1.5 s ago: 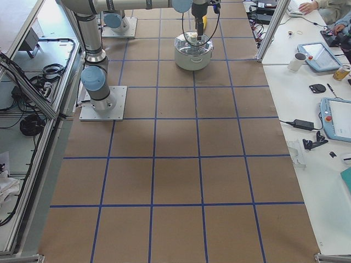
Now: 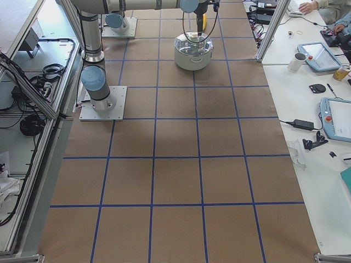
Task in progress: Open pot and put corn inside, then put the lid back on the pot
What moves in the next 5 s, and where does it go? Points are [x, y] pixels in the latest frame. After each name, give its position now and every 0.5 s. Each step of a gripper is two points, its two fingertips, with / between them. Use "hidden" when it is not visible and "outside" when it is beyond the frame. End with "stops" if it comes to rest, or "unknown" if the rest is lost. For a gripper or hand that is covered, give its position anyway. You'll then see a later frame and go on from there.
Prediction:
yellow corn cob: [203, 22] [203, 22] [203, 22] [203, 22] [203, 22] [203, 22] [204, 21] [204, 16] [205, 11] [206, 7] [208, 5]
robot's left gripper: outside/[194, 0] outside/[197, 2] [207, 8]/[196, 9] [206, 15]/[195, 15] [208, 18]/[197, 18] [208, 20]/[197, 20] [207, 22]/[197, 22] [208, 23]/[198, 23] [207, 20]/[201, 20] [209, 8]/[203, 8] [211, 0]/[207, 1]
robot's right gripper: [199, 26]/[200, 36] [202, 27]/[203, 37] [199, 28]/[200, 39] [194, 25]/[194, 36] [195, 30]/[194, 41] [195, 31]/[193, 40] stops

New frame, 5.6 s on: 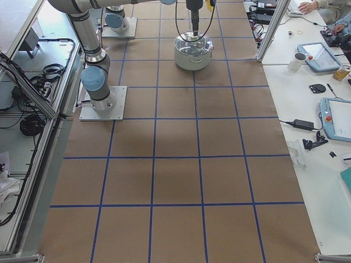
glass pot lid: [194, 43] [194, 43] [194, 43] [194, 43] [194, 43] [194, 43] [194, 43] [194, 42] [196, 42] [197, 50] [198, 62]
robot's left gripper: [211, 3]/[207, 5] [210, 4]/[206, 6] [210, 5]/[206, 6] [210, 5]/[206, 7] [210, 6]/[206, 8] [210, 6]/[206, 8] [210, 6]/[206, 8] [210, 6]/[206, 7] [210, 6]/[206, 8] [210, 10]/[205, 12] [207, 20]/[202, 21]
robot's right gripper: [196, 25]/[196, 36] [200, 20]/[199, 30] [198, 25]/[197, 35] [193, 33]/[192, 42] [195, 33]/[194, 42] [195, 34]/[194, 43] [195, 37]/[194, 43] [195, 37]/[194, 42] [197, 33]/[196, 38] [201, 45]/[201, 51] [201, 57]/[202, 63]

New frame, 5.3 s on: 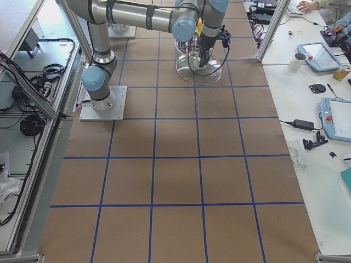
glass pot lid: [199, 69] [199, 69] [199, 69] [198, 63] [197, 52] [196, 42] [194, 32] [193, 32] [192, 36] stops
yellow corn cob: [200, 27] [198, 34] [196, 42] [195, 47] stops
robot's left gripper: [203, 27]/[198, 29] [199, 38]/[194, 39] [200, 38]/[192, 40] [203, 33]/[190, 36] [205, 20]/[193, 25] [207, 6]/[198, 13] [199, 1]/[196, 9] outside/[194, 5] outside/[194, 4] outside/[191, 1] outside
robot's right gripper: [200, 60]/[201, 67] [200, 60]/[201, 67] [200, 60]/[201, 67] [200, 59]/[201, 66] [200, 50]/[200, 56] [197, 34]/[197, 40] [195, 23]/[194, 29] [193, 27]/[192, 33] [194, 31]/[193, 37] stops

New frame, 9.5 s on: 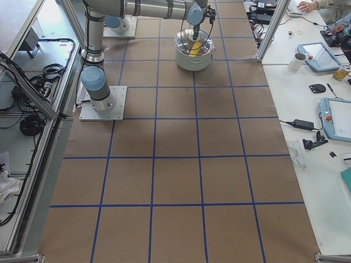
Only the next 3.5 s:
robot's right gripper: [195, 35]/[195, 40] [196, 35]/[195, 41] [196, 35]/[196, 41] [197, 34]/[196, 41] [199, 31]/[199, 41] [201, 32]/[202, 42] [191, 28]/[193, 38] [189, 28]/[191, 38]

